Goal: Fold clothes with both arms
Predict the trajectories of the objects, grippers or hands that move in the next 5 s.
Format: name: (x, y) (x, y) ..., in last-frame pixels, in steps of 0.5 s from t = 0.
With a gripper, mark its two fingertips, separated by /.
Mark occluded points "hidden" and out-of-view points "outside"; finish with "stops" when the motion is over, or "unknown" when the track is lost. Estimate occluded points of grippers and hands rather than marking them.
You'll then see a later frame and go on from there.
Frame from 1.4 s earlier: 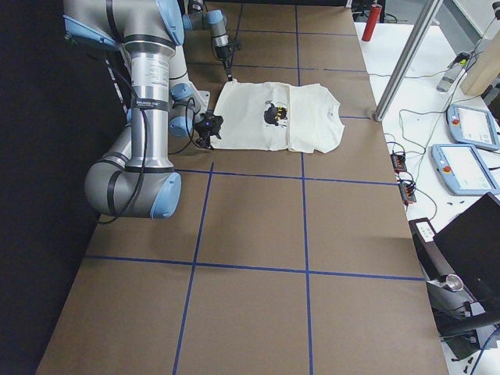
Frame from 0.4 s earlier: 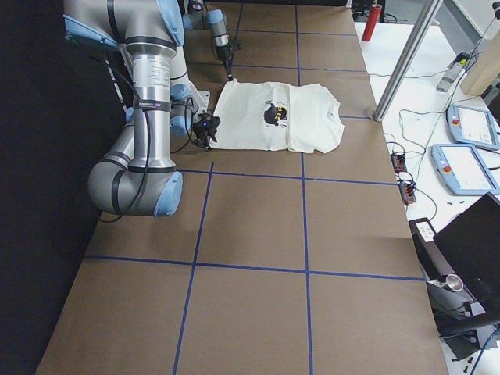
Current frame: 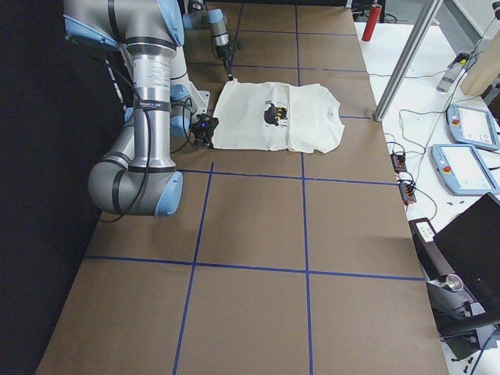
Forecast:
white printed shirt: (277, 116) (278, 113) (278, 110) (280, 110) (283, 110) (287, 112) (292, 114) (296, 117) stops
robot's left gripper: (232, 81)/(232, 81) (232, 80)/(232, 80) (231, 62)/(231, 62) (236, 42)/(236, 42) (268, 38)/(268, 38) (295, 42)/(295, 42) (314, 64)/(314, 64) (312, 77)/(312, 78) (307, 84)/(307, 84) (306, 76)/(304, 82) (297, 73)/(292, 80)
robot's right gripper: (213, 145)/(211, 148) (214, 142)/(214, 142) (217, 117)/(217, 118) (222, 91)/(222, 92) (249, 90)/(249, 90) (285, 101)/(284, 101) (307, 122)/(307, 122) (316, 140)/(315, 141) (315, 145)/(314, 146) (315, 130)/(311, 143) (314, 125)/(311, 140)

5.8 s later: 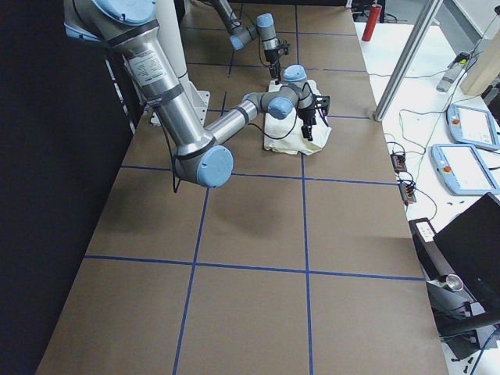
white printed shirt: (297, 117) (297, 117) (296, 116) (302, 111) (311, 104) (320, 98) stops
robot's left gripper: (280, 82)/(278, 85) (276, 85)/(274, 88) (275, 86)/(274, 87) (287, 76)/(287, 76) (315, 69)/(315, 69) (339, 70)/(339, 70) (345, 57)/(343, 64) (340, 47)/(336, 56) stops
robot's right gripper: (314, 126)/(311, 140) (314, 126)/(311, 141) (314, 126)/(311, 141) (314, 126)/(310, 140) (314, 124)/(310, 139) (314, 120)/(310, 135) (314, 110)/(309, 123) (320, 105)/(316, 115) (316, 110)/(313, 117) (314, 115)/(311, 121) (312, 116)/(310, 122)

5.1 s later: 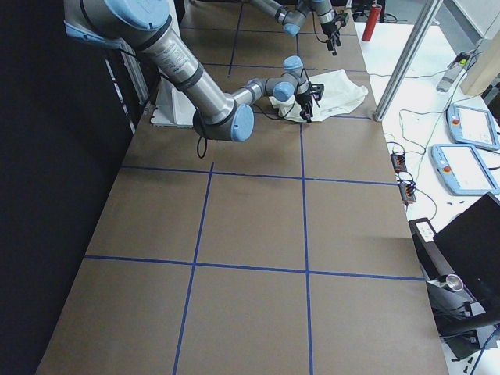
white printed shirt: (322, 96) (322, 96) (317, 101) (311, 106) (303, 113) (298, 118) stops
robot's right gripper: (312, 117)/(310, 122) (311, 119)/(311, 120) (306, 117)/(306, 117) (283, 125)/(283, 125) (272, 127)/(271, 130) (267, 106)/(266, 117) (252, 110)/(255, 120) (251, 117)/(253, 121) stops

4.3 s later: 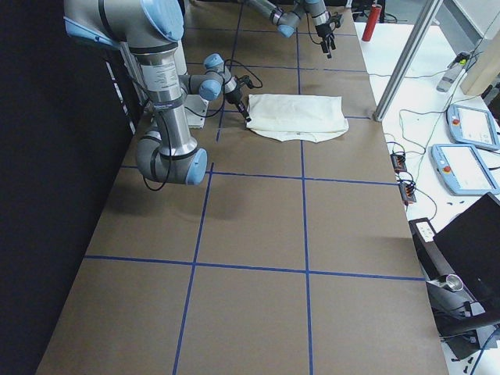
robot's left gripper: (334, 50)/(330, 59) (333, 51)/(329, 60) (333, 52)/(329, 60) (333, 52)/(329, 60) (333, 52)/(329, 60) (332, 53)/(328, 61) (331, 55)/(327, 63) (309, 67)/(308, 72) (273, 81)/(274, 83) (257, 93)/(259, 95) (254, 95)/(256, 97)
robot's right gripper: (248, 117)/(250, 121) (249, 118)/(250, 120) (255, 118)/(255, 118) (255, 128)/(255, 128) (247, 132)/(247, 133) (246, 129)/(246, 131) (255, 105)/(254, 118) (258, 96)/(255, 114) (259, 99)/(253, 117) stops

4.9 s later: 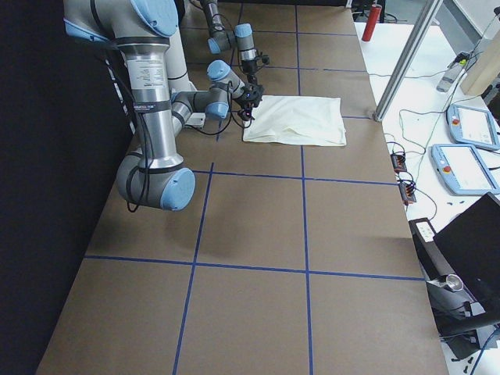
robot's right gripper: (261, 101)/(254, 119) (261, 102)/(254, 119) (261, 102)/(254, 120) (261, 103)/(254, 121) (257, 112)/(248, 124) (251, 118)/(244, 125) (253, 122)/(243, 130) (252, 123)/(242, 131) (251, 124)/(241, 132) (252, 127)/(242, 134) (253, 125)/(245, 132)

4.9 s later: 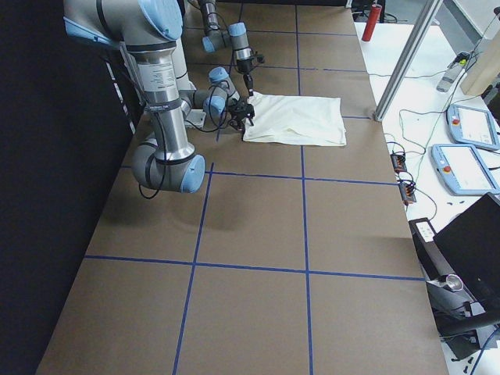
white printed shirt: (295, 120) (295, 120) (295, 120) (295, 120) (295, 120) (295, 119) (287, 115) (274, 110) (270, 108) (274, 109) (278, 110)
robot's left gripper: (252, 97)/(252, 97) (252, 97)/(252, 97) (252, 97)/(252, 97) (251, 97)/(251, 97) (251, 97)/(251, 97) (250, 95)/(250, 95) (242, 75)/(242, 75) (234, 59)/(234, 59) (250, 62)/(250, 62) (270, 68)/(270, 68) (285, 76)/(285, 76)
robot's right gripper: (253, 125)/(245, 132) (253, 126)/(246, 132) (254, 126)/(246, 132) (254, 127)/(247, 132) (253, 127)/(250, 129) (253, 124)/(252, 124) (247, 109)/(247, 109) (237, 98)/(237, 98) (258, 97)/(257, 98) (277, 102)/(276, 103) (291, 113)/(290, 113)

